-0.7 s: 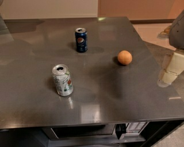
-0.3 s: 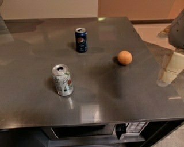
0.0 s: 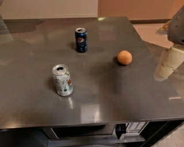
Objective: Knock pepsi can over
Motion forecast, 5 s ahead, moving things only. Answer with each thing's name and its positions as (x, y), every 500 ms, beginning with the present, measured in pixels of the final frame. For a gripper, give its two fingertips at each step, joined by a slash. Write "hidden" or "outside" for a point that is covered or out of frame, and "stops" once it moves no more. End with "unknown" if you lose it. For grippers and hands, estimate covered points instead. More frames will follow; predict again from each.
robot gripper: (158, 78)/(158, 32) (146, 66)/(150, 26) (131, 55)/(138, 23) (115, 46)/(124, 21) (103, 40)/(113, 20) (96, 38)/(105, 20) (94, 39)/(103, 20) (90, 42)/(98, 25) (85, 45)/(92, 28) (81, 45)/(88, 29) (79, 45)/(85, 29)

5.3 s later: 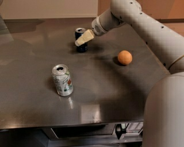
blue Pepsi can: (81, 40) (82, 40) (82, 39) (83, 37) (86, 34) (90, 34) (94, 38) (95, 46) (94, 51) (91, 53) (87, 54)
robot gripper: (77, 44)/(83, 30) (77, 42)/(82, 31) (77, 40)/(81, 32) (78, 37)/(82, 32) (81, 34)/(84, 29) (85, 35)/(87, 29) (88, 39)/(90, 32) (89, 46)/(91, 39) (89, 51)/(90, 44) (87, 55)/(89, 47) (84, 59)/(87, 47)

